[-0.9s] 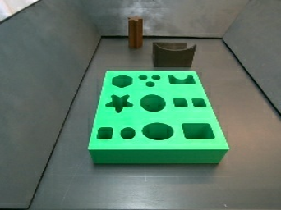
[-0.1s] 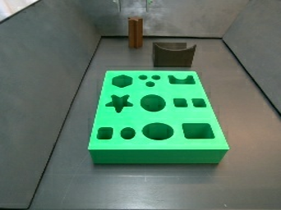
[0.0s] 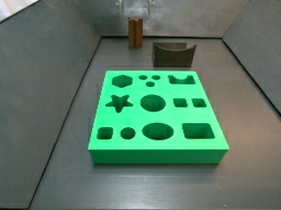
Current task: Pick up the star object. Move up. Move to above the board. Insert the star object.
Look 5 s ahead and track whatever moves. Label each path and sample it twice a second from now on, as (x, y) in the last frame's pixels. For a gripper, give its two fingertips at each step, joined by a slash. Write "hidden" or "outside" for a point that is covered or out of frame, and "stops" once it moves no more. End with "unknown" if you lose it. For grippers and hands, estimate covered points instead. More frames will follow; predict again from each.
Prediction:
brown star-shaped peg: (136, 32) (136, 32) (137, 32) (137, 32) (138, 27) (138, 16) hidden hidden hidden hidden hidden
gripper: (148, 14)/(124, 14) (151, 27)/(128, 27) (143, 31)/(133, 31) (143, 31)/(133, 31) (145, 25)/(135, 25) (144, 13)/(134, 14) outside outside outside outside outside

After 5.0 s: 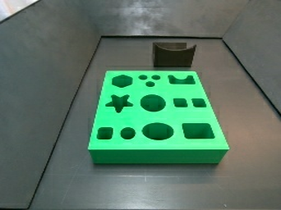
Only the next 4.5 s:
brown star-shaped peg: hidden hidden hidden (128, 1) (128, 9) (127, 28) (126, 50) (124, 67) (120, 76) (116, 85)
gripper: outside outside outside outside outside (146, 23)/(124, 20) (145, 55)/(124, 53) (135, 71)/(116, 70) (132, 82)/(113, 80) (130, 85)/(112, 82)

